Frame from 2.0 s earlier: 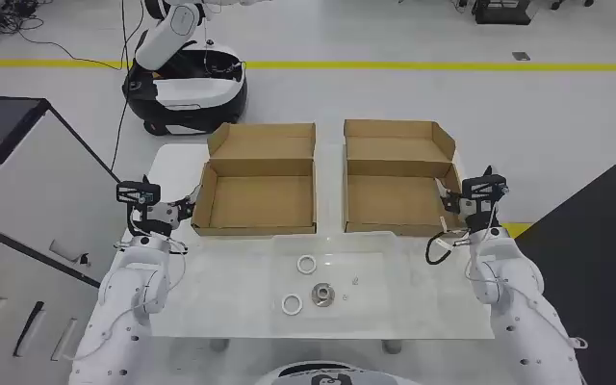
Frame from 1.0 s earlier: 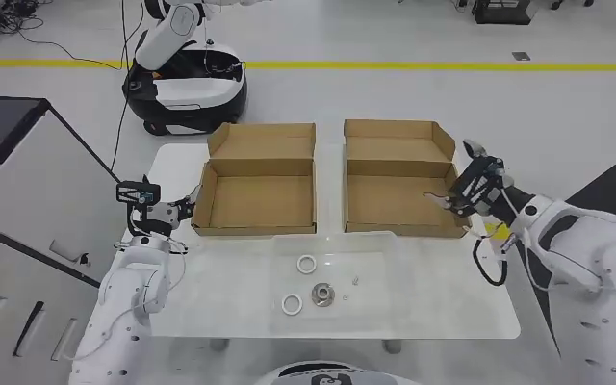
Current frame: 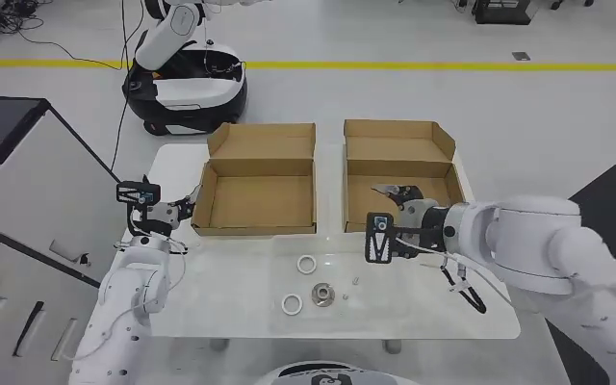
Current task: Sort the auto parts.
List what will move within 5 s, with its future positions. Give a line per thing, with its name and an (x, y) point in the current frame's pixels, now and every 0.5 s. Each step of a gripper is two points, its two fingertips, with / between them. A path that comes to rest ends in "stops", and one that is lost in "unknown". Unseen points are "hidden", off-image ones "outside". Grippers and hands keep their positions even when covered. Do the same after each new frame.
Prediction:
small silver bolt: (355, 281) (355, 281) hidden (355, 281) (355, 281) (355, 281) (355, 281) (354, 282) (354, 278) (359, 268) (368, 254)
robot's right gripper: (376, 254)/(381, 180) (385, 299)/(373, 222) (382, 296)/(371, 229) (368, 300)/(363, 239) (363, 301)/(362, 242) (358, 303)/(359, 248) (356, 291)/(357, 264) (356, 289)/(358, 266) (355, 279)/(355, 278) (355, 270)/(355, 269) (366, 266)/(366, 265)

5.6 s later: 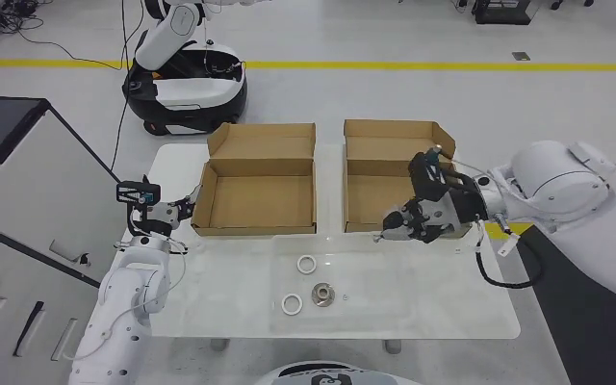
small silver bolt: (378, 238) (379, 232) (382, 223) (383, 220) (402, 224) (434, 229) (424, 223) (437, 225) (483, 237) (478, 228) (451, 220)
robot's right gripper: (381, 232)/(380, 231) (383, 227)/(383, 226) (384, 213)/(384, 212) (384, 213)/(384, 212) (387, 214)/(386, 213) (432, 217)/(430, 216) (436, 213)/(434, 212) (422, 212)/(421, 211) (507, 229)/(504, 228) (445, 207)/(443, 206) (456, 209)/(454, 208)

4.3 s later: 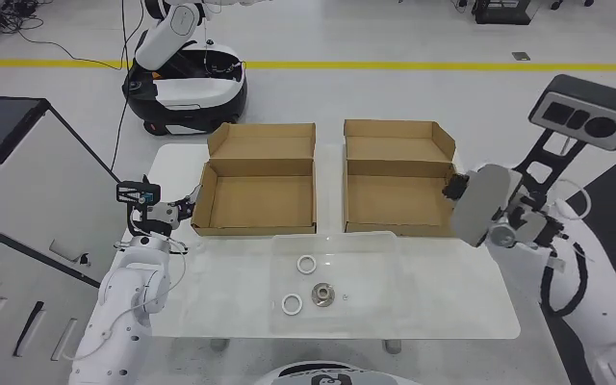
small silver bolt: (501, 234) (443, 219) (464, 221) (423, 192) (437, 147) (454, 126) (436, 150) (425, 174) (424, 193) (426, 202) (430, 202)
robot's right gripper: (489, 219)/(487, 218) (438, 208)/(436, 207) (456, 210)/(454, 209) (423, 183)/(421, 183) (441, 146)/(441, 146) (461, 123)/(462, 123) (433, 140)/(434, 139) (429, 172)/(429, 171) (427, 190)/(428, 190) (428, 201)/(429, 201) (435, 198)/(436, 198)

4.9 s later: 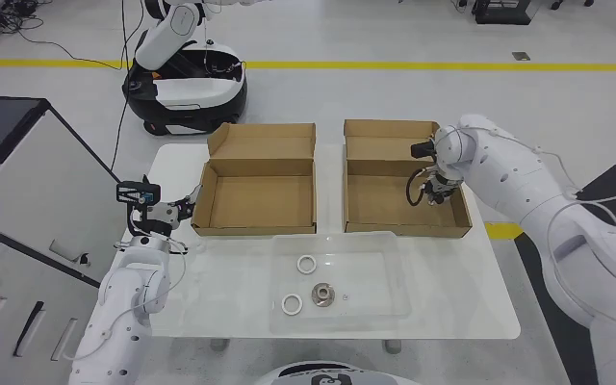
robot's right gripper: (434, 200)/(435, 200) (431, 199)/(431, 199) (422, 205)/(437, 203) (411, 196)/(459, 183) (404, 187)/(449, 157) (380, 222)/(414, 171) (362, 270)/(385, 210) (345, 290)/(362, 246) (343, 298)/(358, 265) (347, 304)/(359, 277) (345, 306)/(356, 281)

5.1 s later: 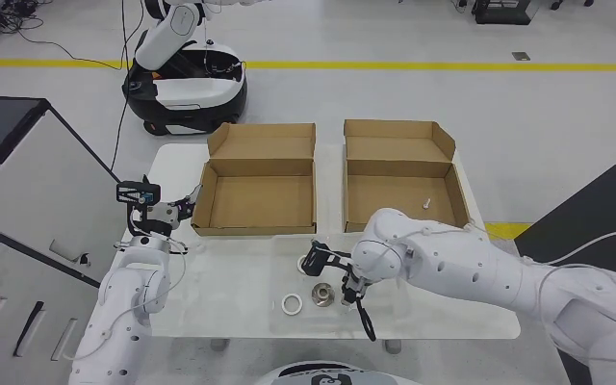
small silver bolt: hidden hidden hidden hidden hidden (383, 253) (387, 241) (391, 211) (418, 220) (469, 226) (463, 248)
robot's right gripper: (345, 306)/(356, 282) (344, 305)/(353, 284) (348, 298)/(350, 293) (353, 283)/(353, 283) (367, 269)/(367, 268) (388, 250)/(388, 249) (388, 239)/(388, 239) (389, 212)/(388, 212) (409, 220)/(408, 220) (467, 222)/(465, 221) (452, 249)/(449, 248)

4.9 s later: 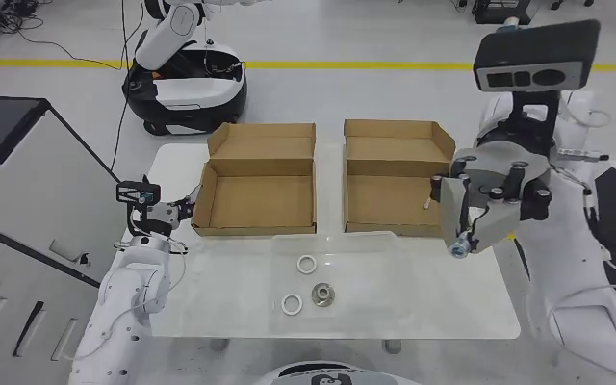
small silver bolt: (461, 247) (470, 251) (504, 253) (474, 251) (454, 249) (458, 250) (469, 259) (485, 257) (436, 224) (424, 176) (418, 142)
robot's right gripper: (450, 244)/(448, 244) (442, 250)/(440, 249) (488, 253)/(485, 252) (418, 247)/(416, 247) (453, 246)/(451, 245) (420, 249)/(417, 248) (468, 256)/(465, 256) (491, 268)/(488, 268) (425, 222)/(423, 222) (420, 183)/(419, 183) (424, 132)/(425, 132)

